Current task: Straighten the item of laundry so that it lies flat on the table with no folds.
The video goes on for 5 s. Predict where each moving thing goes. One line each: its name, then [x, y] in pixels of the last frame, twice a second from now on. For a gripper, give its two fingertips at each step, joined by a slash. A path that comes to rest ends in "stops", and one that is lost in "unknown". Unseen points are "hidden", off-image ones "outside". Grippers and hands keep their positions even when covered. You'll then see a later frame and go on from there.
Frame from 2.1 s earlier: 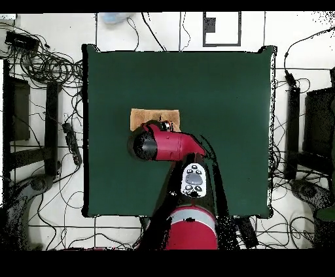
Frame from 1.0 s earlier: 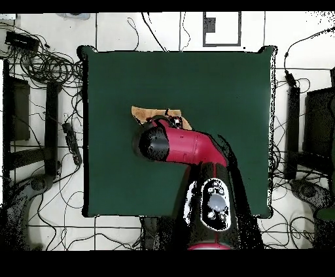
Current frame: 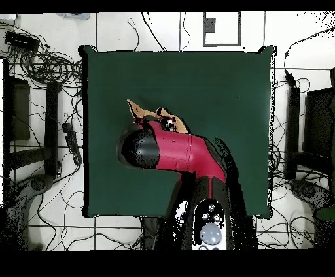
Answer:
tan towel: [161, 127] [164, 127] [165, 127] [157, 128] [146, 136] [139, 142] stops
gripper: [162, 118]/[162, 118] [168, 118]/[168, 118] [168, 115]/[169, 115] [154, 119]/[155, 119] [146, 129]/[146, 129] [137, 134]/[149, 134] [140, 134]/[152, 136] [142, 132]/[154, 133] [143, 116]/[154, 117] [153, 108]/[164, 110] [165, 111]/[175, 113]

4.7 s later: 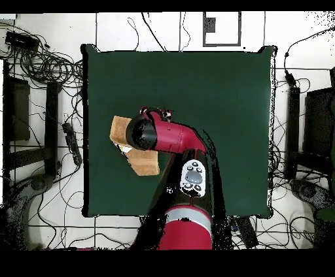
gripper: [158, 108]/[168, 110] [169, 115]/[178, 117] [169, 117]/[178, 119] [161, 112]/[171, 114] [155, 109]/[165, 110] [152, 113]/[162, 115] [154, 119]/[164, 120] stops

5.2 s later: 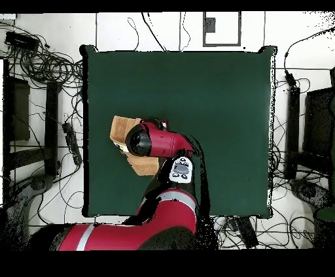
gripper: [155, 120]/[164, 121] [155, 120]/[164, 121] [155, 120]/[164, 121] [155, 121]/[164, 121] [154, 121]/[163, 122] [151, 122]/[161, 122] [151, 120]/[162, 121] [151, 120]/[162, 121] [154, 122]/[164, 123] [156, 129]/[165, 130] [155, 129]/[164, 129]

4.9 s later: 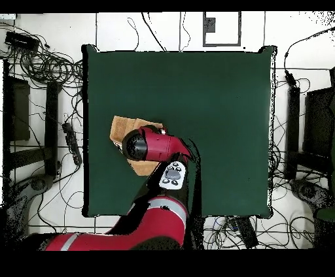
tan towel: [139, 142] [139, 142] [139, 142] [144, 137] [152, 125] [155, 114] [154, 109] [155, 105] [160, 98] [162, 96] [162, 96]
gripper: [155, 129]/[165, 130] [157, 129]/[157, 129] [158, 129]/[158, 129] [163, 125]/[163, 125] [173, 106]/[173, 106] [170, 91]/[170, 91] [165, 81]/[165, 81] [169, 64]/[169, 64] [174, 58]/[179, 58] [181, 58]/[192, 58] [182, 58]/[193, 58]

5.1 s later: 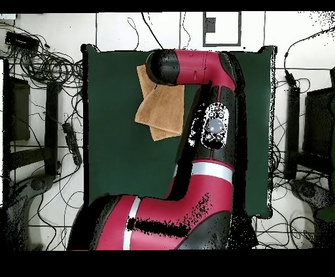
gripper: [182, 59]/[193, 59] [180, 65]/[191, 65] [180, 78]/[191, 79] [178, 90]/[189, 91] [170, 100]/[180, 101] [158, 104]/[168, 104] [155, 106]/[165, 107] [154, 108]/[164, 109] [148, 110]/[158, 111] [142, 110]/[152, 112] [137, 111]/[147, 113]

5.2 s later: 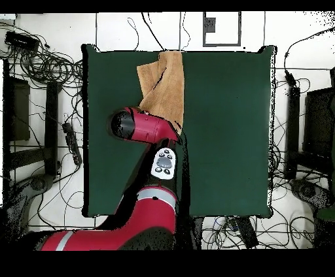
tan towel: [162, 96] [162, 96] [163, 95] [163, 95] [163, 95] [163, 95] [163, 95] [164, 95] [164, 95] [168, 93] [171, 93]
gripper: [136, 111]/[146, 113] [140, 108]/[149, 110] [144, 106]/[153, 108] [144, 106]/[153, 108] [144, 106]/[153, 108] [143, 107]/[153, 109] [143, 107]/[153, 109] [149, 107]/[149, 107] [149, 107]/[149, 107] [163, 106]/[163, 106] [207, 98]/[207, 98]

